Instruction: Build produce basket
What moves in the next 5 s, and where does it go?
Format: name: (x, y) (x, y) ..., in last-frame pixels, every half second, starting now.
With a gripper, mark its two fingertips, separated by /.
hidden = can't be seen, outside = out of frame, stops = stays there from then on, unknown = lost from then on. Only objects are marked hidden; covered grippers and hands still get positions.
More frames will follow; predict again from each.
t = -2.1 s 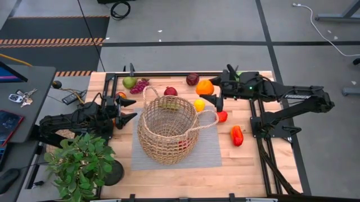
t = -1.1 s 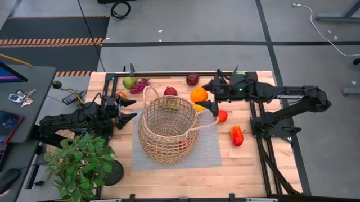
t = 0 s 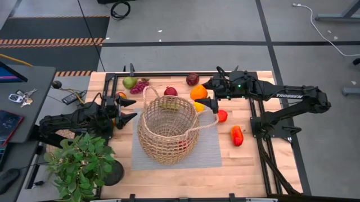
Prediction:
orange: (199, 93) (199, 84) (198, 83) (196, 82) (194, 81) (189, 84) (181, 94) (177, 103) (173, 112) (167, 109) (164, 113)
robot's right gripper: (194, 100)/(196, 88) (195, 91)/(196, 78) (194, 90)/(196, 77) (194, 79)/(198, 68) (193, 80)/(197, 70) (182, 88)/(187, 78) (177, 103)/(179, 91) (173, 112)/(175, 98) (169, 124)/(168, 110) (169, 119)/(164, 104) (163, 124)/(158, 111)

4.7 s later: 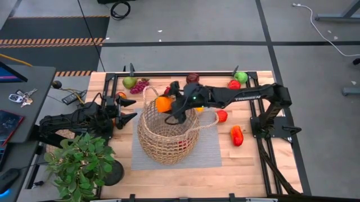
orange: (164, 104) (165, 119) (170, 118) stops
robot's right gripper: (163, 112)/(159, 98) (166, 126)/(160, 114) (169, 123)/(164, 108) (178, 89)/(182, 72) (198, 78)/(205, 67) (198, 82)/(204, 72) (198, 86)/(204, 78) (196, 89)/(202, 80) (188, 85)/(194, 76) (187, 77)/(194, 68) (186, 78)/(194, 69)

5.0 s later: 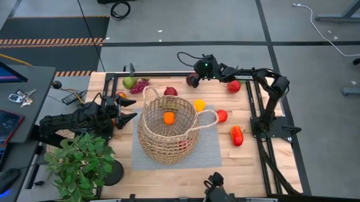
dark red apple: (192, 79) (192, 81) (195, 85) (197, 85) (197, 83) (192, 88) (191, 98) (190, 103) (190, 98) (192, 97) (189, 102)
robot's right gripper: (186, 78)/(194, 69) (186, 82)/(194, 74) (189, 88)/(197, 79) (190, 88)/(196, 81) (190, 83)/(196, 76) (186, 91)/(190, 81) (184, 101)/(188, 90) (186, 108)/(186, 95) (186, 103)/(187, 89) (188, 103)/(188, 88) (186, 108)/(184, 93)

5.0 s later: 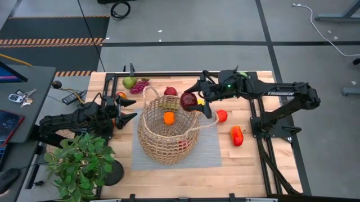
dark red apple: (189, 102) (182, 104) (179, 103) (179, 96) (178, 91) (175, 96) (170, 110) (173, 118) (176, 122) (179, 124) (182, 126)
robot's right gripper: (186, 108)/(184, 93) (179, 114)/(176, 98) (179, 112)/(174, 102) (175, 114)/(173, 98) (173, 89)/(178, 81) (170, 100)/(173, 90) (163, 117)/(165, 104) (170, 125)/(168, 112) (172, 126)/(169, 112) (171, 115)/(170, 99) (190, 95)/(194, 80)

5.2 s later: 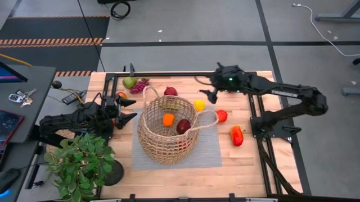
yellow bell pepper: (199, 105) (199, 105) (199, 104) (198, 104) (197, 102) (199, 95) (205, 82) (199, 83) (190, 86) (188, 88) (185, 89)
robot's right gripper: (199, 90)/(205, 77) (207, 96)/(214, 86) (200, 107)/(204, 95) (197, 111)/(201, 99) (196, 110)/(200, 99) (196, 102)/(200, 91) (204, 90)/(208, 78) (207, 93)/(207, 79) (189, 96)/(194, 81) (192, 93)/(194, 81) (191, 95)/(191, 85)

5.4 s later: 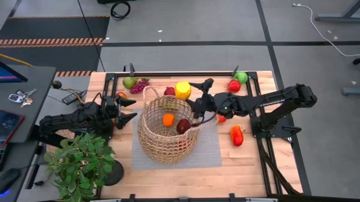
yellow bell pepper: (183, 90) (180, 98) (178, 105) (169, 113) (167, 119) (171, 123) (166, 128) (162, 148) stops
robot's right gripper: (184, 98)/(188, 84) (181, 111)/(181, 98) (183, 112)/(181, 102) (171, 122)/(172, 110) (171, 125)/(170, 113) (176, 130)/(173, 117) (172, 129)/(169, 116) (173, 114)/(172, 98) (194, 97)/(198, 83) (220, 107)/(227, 95) (224, 131)/(232, 122)

